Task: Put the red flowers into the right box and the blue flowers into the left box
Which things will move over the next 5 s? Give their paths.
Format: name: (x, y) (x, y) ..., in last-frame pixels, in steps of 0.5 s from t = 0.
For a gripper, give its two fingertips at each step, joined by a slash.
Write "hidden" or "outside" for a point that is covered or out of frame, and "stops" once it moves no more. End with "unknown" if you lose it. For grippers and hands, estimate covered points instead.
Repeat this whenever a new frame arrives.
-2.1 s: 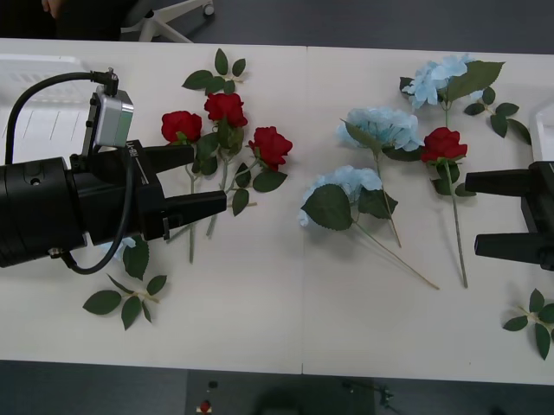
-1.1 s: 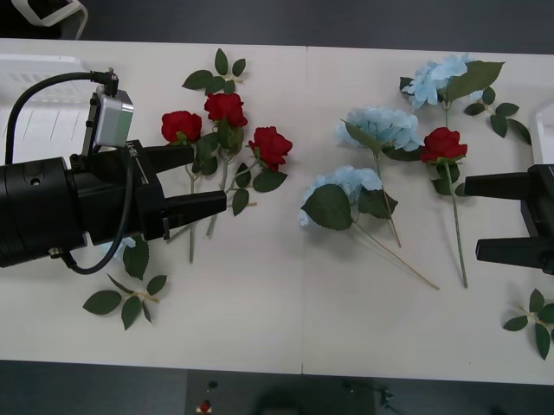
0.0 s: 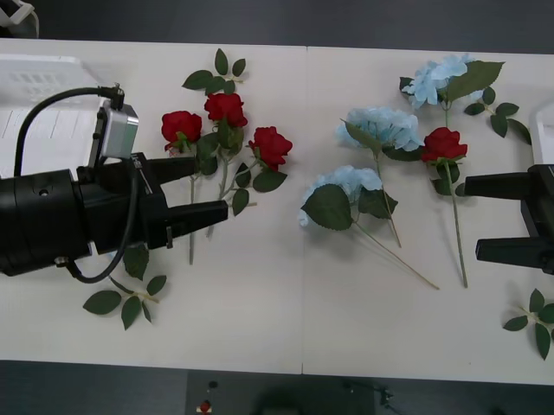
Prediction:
blue hydrangea: (143, 218) (143, 218) (143, 218) (143, 218) (143, 218) (143, 218) (141, 217) (135, 214) (133, 216) (116, 194) (65, 144)
red rose: (450, 186) (450, 186) (450, 186) (450, 186) (450, 186) (450, 187) (452, 191) (453, 196) (453, 196) (456, 210) (459, 218)
red rose: (190, 166) (190, 166) (190, 166) (190, 166) (190, 166) (190, 166) (190, 166) (190, 166) (190, 166) (194, 160) (205, 152)
robot's left gripper: (222, 206)/(195, 166) (221, 172)/(198, 150) (172, 114)/(150, 114) (127, 144)/(101, 163) (135, 207)/(95, 240) (170, 219)/(125, 245) (158, 207)/(119, 234) (139, 197)/(97, 220) (130, 206)/(116, 212) (120, 194)/(118, 195) (43, 105)/(40, 105)
robot's right gripper: (478, 243)/(466, 187) (476, 163)/(481, 149) (473, 90)/(508, 112) (464, 78)/(507, 96) (444, 98)/(489, 110) (430, 116)/(474, 125) (430, 134)/(473, 142) (445, 140)/(452, 141) (446, 141)/(447, 141) (448, 161)/(449, 161) (463, 123)/(492, 133)

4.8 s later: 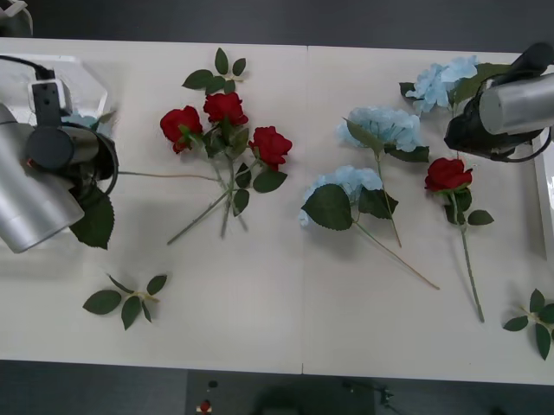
blue hydrangea: (94, 170) (22, 104) (29, 93) hidden hidden hidden hidden (42, 169) stops
blue hydrangea: (453, 102) (453, 102) (453, 102) (466, 103) (480, 130) (480, 142) (478, 150) (476, 156) stops
red rose: (459, 218) (459, 218) (459, 219) (454, 220) (455, 230) stops
robot's left gripper: (83, 154)/(80, 154) (5, 85)/(2, 85) (17, 73)/(15, 72) outside outside outside outside (23, 165)/outside (15, 143)/outside (110, 131)/(64, 124) (193, 142)/(149, 143)
robot's right gripper: (459, 143)/(473, 147) (444, 118)/(486, 131) (426, 141)/(462, 151) (444, 146)/(446, 147) (479, 174)/(480, 174) (483, 199)/(483, 199) (471, 204)/(484, 203) (464, 188)/(506, 188) (474, 163)/(515, 169) (457, 170)/(488, 177) (474, 174)/(474, 174)

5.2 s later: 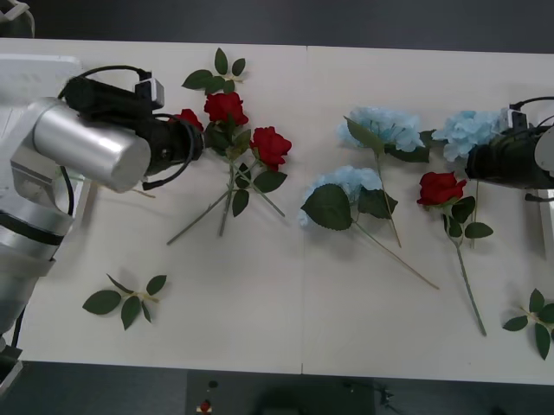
blue hydrangea: (476, 153) (493, 85) (459, 79) (424, 73) (381, 72) (347, 76) (322, 77) (307, 77) (297, 71) (250, 46) (136, 20)
robot's left gripper: (208, 141)/(165, 152) (219, 158)/(179, 170) (225, 140)/(184, 154) (173, 133)/(134, 140) (197, 171)/(182, 145) (274, 239)/(262, 201) (340, 240)/(319, 206) (359, 229)/(344, 205) (344, 199)/(344, 199) (316, 176)/(316, 175) (222, 128)/(222, 128)
robot's right gripper: (474, 170)/(474, 170) (483, 109)/(483, 109) (491, 62)/(492, 62) (408, 94)/(408, 94) (363, 95)/(363, 95) (335, 100)/(335, 100) (298, 100)/(298, 100) (284, 100)/(284, 100) (285, 97)/(285, 97) (284, 104)/(285, 94) (290, 109)/(293, 89)

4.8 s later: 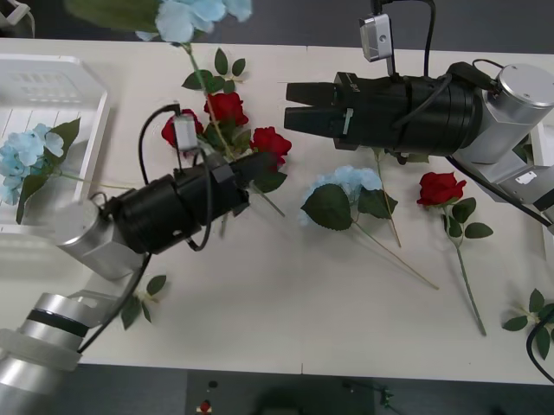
blue hydrangea: (177, 30) (73, 4) hidden (13, 110) (13, 115) stops
red rose: (454, 231) (454, 231) (454, 231) (454, 231) (454, 231) (450, 231) (450, 232) (449, 224) (445, 190) (455, 126) (525, 101)
robot's left gripper: (273, 155)/(272, 155) (132, 101)/(132, 101) outside outside outside (107, 127)/(75, 125) (206, 159)/(168, 171) (208, 131)/(166, 148) (203, 129)/(163, 148) (219, 128)/(181, 147) (212, 147)/(177, 160)
robot's right gripper: (283, 112)/(285, 90) (360, 107)/(375, 111) (429, 196)/(470, 204) (437, 204)/(480, 210) (437, 234)/(479, 235) (424, 237)/(464, 238) (440, 236)/(453, 236) (446, 234)/(446, 234) (437, 192)/(437, 192) (433, 120)/(433, 120) (512, 96)/(513, 96)

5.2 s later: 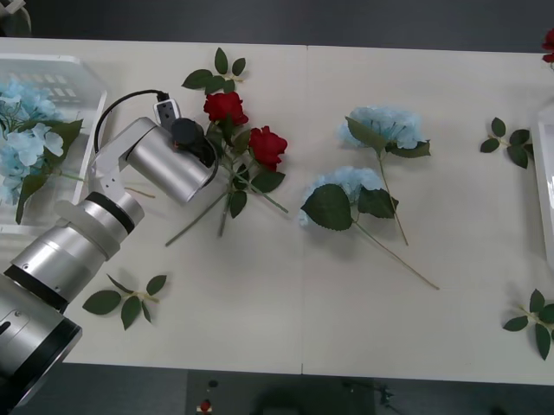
red rose: (211, 156) (197, 168) (201, 154) (171, 123) (190, 123) (234, 118) (277, 104) (319, 89) (333, 82) stops
robot's left gripper: (204, 151)/(175, 159) (192, 157)/(192, 157) (197, 139)/(197, 139) (157, 98)/(157, 98) (185, 124)/(185, 124) (267, 124)/(267, 124) (287, 86)/(287, 86) (334, 70)/(334, 71) (346, 64)/(346, 64) stops
robot's right gripper: outside outside outside outside (532, 109)/outside (443, 140)/(457, 129) (438, 170)/(433, 149) (422, 213)/(409, 187) (380, 219)/(370, 196) (350, 210)/(345, 192) (343, 190)/(343, 189)

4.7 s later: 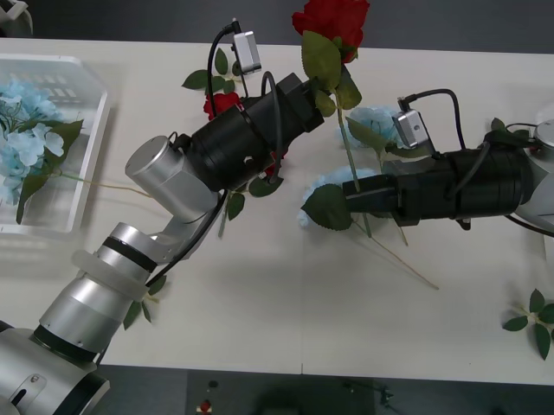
red rose: (335, 81) (335, 81) (336, 80) (449, 54) hidden hidden hidden (552, 137) hidden (552, 137) hidden
robot's left gripper: (346, 66)/(346, 66) (346, 66)/(346, 66) (327, 74)/(314, 76) (227, 132)/(217, 113) (189, 171)/(171, 149) (230, 161)/(198, 151) (214, 149)/(177, 143) (237, 145)/(196, 144) (233, 155)/(191, 152) (238, 171)/(198, 161) (229, 168)/(197, 158)
robot's right gripper: (344, 200)/(342, 190) (343, 190)/(343, 189) (343, 187)/(343, 187) (455, 128)/(456, 128) outside outside outside outside (528, 171)/outside (390, 144)/(426, 139) (375, 164)/(412, 158)

